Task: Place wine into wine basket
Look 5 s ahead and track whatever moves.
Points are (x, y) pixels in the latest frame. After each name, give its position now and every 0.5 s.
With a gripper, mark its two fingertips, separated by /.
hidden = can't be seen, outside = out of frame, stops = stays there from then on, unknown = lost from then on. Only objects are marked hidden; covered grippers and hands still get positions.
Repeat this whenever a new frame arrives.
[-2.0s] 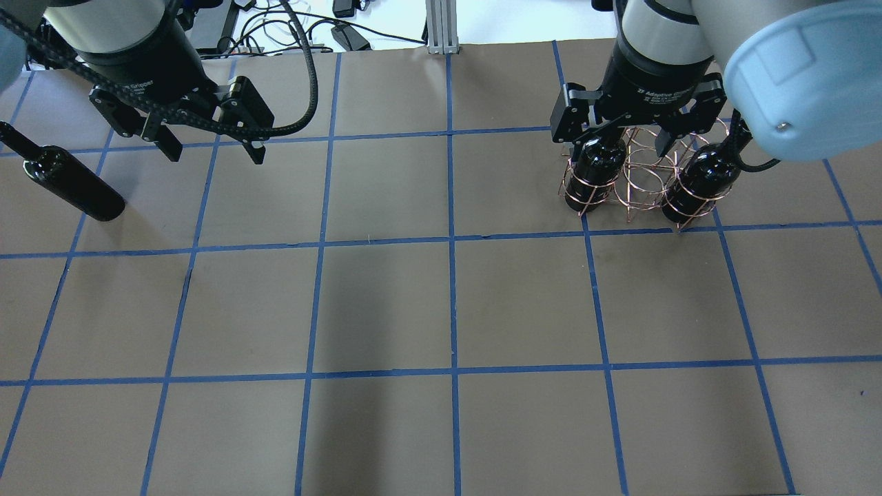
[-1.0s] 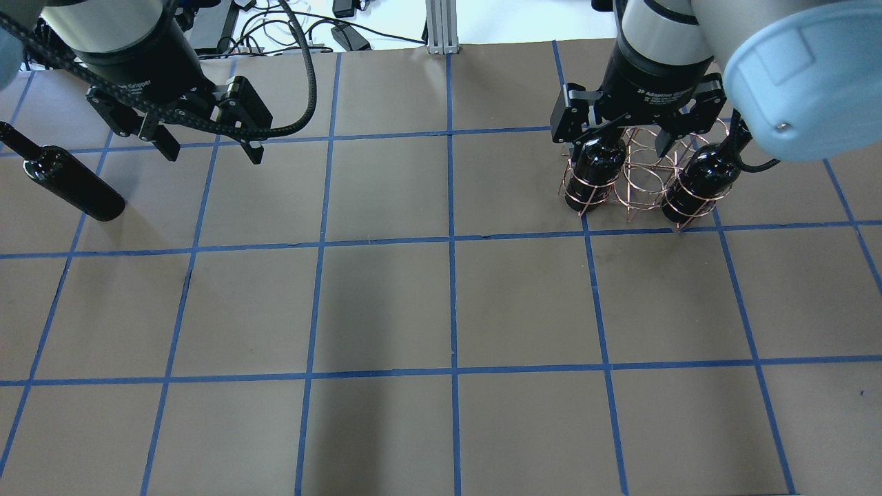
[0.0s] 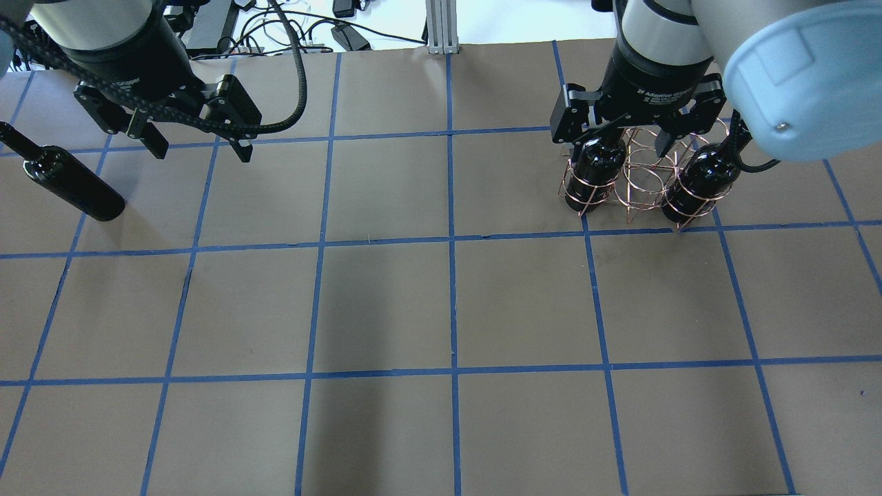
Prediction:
robot's left gripper: (168, 153)/(244, 153) (91, 138)/(167, 130) (11, 128)/(84, 121) outside/(21, 118) outside outside/(24, 131) outside/(46, 131) (19, 152)/(59, 143) (24, 157)/(60, 150) (23, 154)/(55, 149) (32, 164)/(50, 161)

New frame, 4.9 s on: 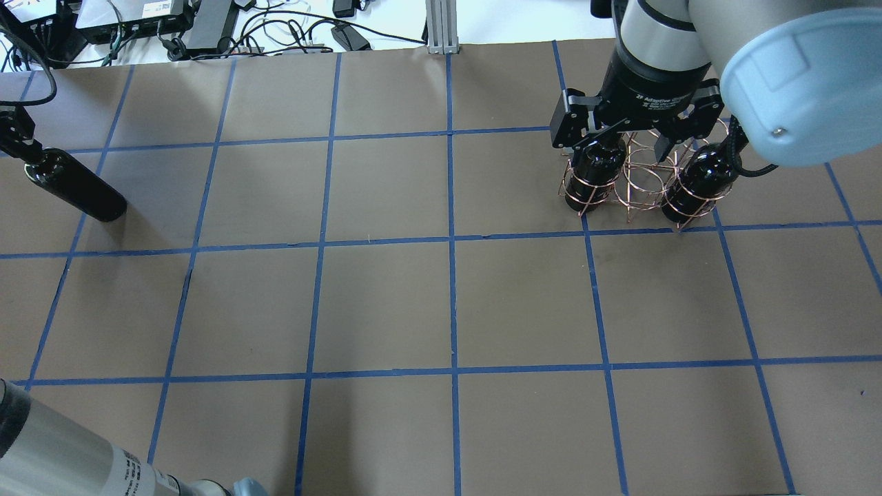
dark wine bottle: (72, 180) (73, 178) (119, 162) (197, 160) (283, 191) (314, 241) (317, 242) (318, 240) (318, 247) (319, 256) (321, 262)
robot's left gripper: (33, 162)/(50, 159) (31, 159)/(49, 157) (61, 136)/(80, 133) (157, 126)/(177, 121) (255, 159)/(275, 153) (288, 207)/(309, 203) (290, 220)/(311, 216) (292, 212)/(313, 208) (297, 219)/(318, 215) (299, 229)/(321, 225) (302, 234)/(323, 231)

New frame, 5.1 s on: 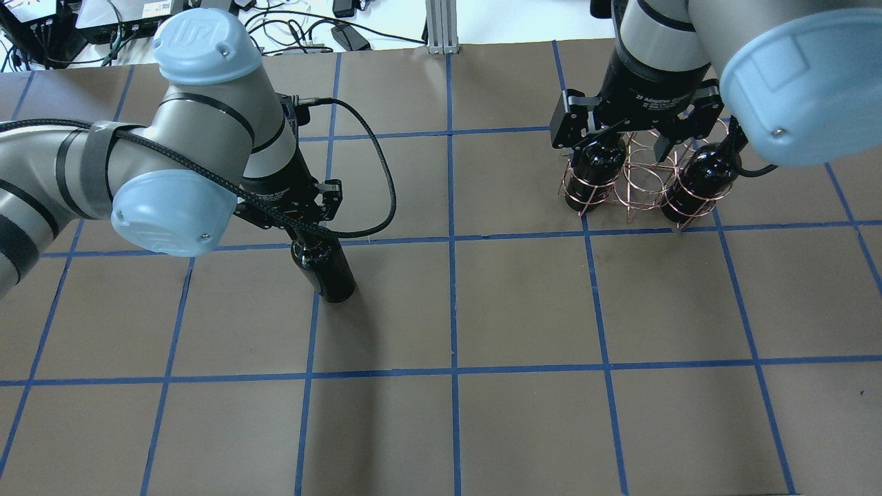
robot's left gripper: (301, 234)/(323, 231) (280, 232)/(334, 223) (234, 163)/(302, 150) (167, 133)/(237, 120) (151, 138)/(224, 125) (143, 136)/(216, 123) (100, 140)/(182, 131) (140, 151)/(211, 124) (127, 136)/(200, 116) (126, 131)/(198, 111) (121, 130)/(194, 111)
robot's right gripper: (584, 149)/(667, 142) (584, 149)/(667, 142) (584, 148)/(667, 142) (584, 148)/(667, 142) (584, 149)/(667, 142) (585, 148)/(668, 141) (584, 147)/(667, 139) (530, 136)/(610, 131) (401, 151)/(474, 153) (315, 193)/(383, 204) (274, 214)/(337, 227)

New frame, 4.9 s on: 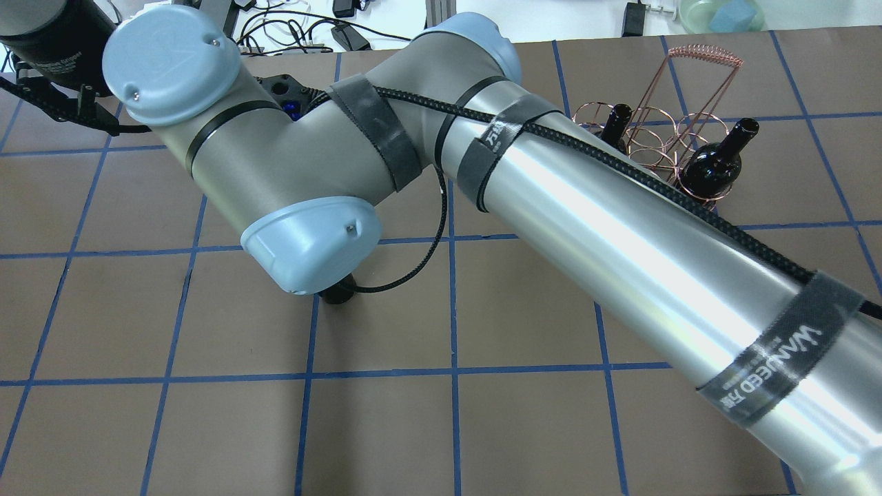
dark wine bottle: (321, 263) (321, 263) (321, 263) (321, 263) (320, 263) (319, 263) (355, 255) (451, 235) (547, 214) (637, 186) (674, 154)
robot's left gripper: (123, 130)/(195, 111) (117, 124)/(191, 106) (98, 125)/(174, 107) (67, 129)/(146, 112) (44, 130)/(125, 112) (31, 134)/(113, 115) (30, 136)/(111, 116) (32, 136)/(112, 116) (36, 134)/(116, 115) (42, 135)/(123, 117) (83, 142)/(161, 130)
robot's right gripper: (277, 213)/(340, 226) (267, 217)/(328, 229) (267, 217)/(326, 229) (275, 218)/(331, 228) (287, 223)/(326, 230) (298, 229)/(319, 232) (303, 214)/(325, 218) (390, 182)/(413, 183) (532, 156)/(557, 151) (641, 118)/(667, 112) (696, 75)/(724, 71)

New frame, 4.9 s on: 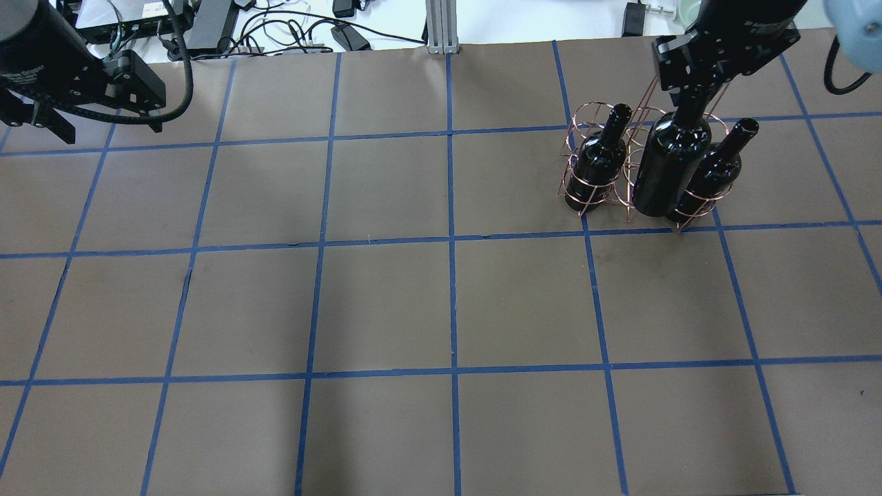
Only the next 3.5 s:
dark wine bottle: (673, 158) (680, 134) (675, 131) (667, 142) (659, 153) (660, 166) stops
robot's left gripper: (79, 140)/(157, 127) (100, 156)/(177, 145) (114, 156)/(191, 147) (112, 144)/(189, 135) (113, 145)/(191, 137) (107, 142)/(187, 133) (111, 153)/(190, 144) (120, 167)/(197, 158)
robot's right gripper: (687, 84)/(715, 79) (717, 51)/(743, 49) (709, 51)/(734, 49) (699, 66)/(722, 64) (687, 82)/(708, 80) (675, 85)/(720, 78) (637, 73)/(707, 61) (609, 84)/(691, 75)

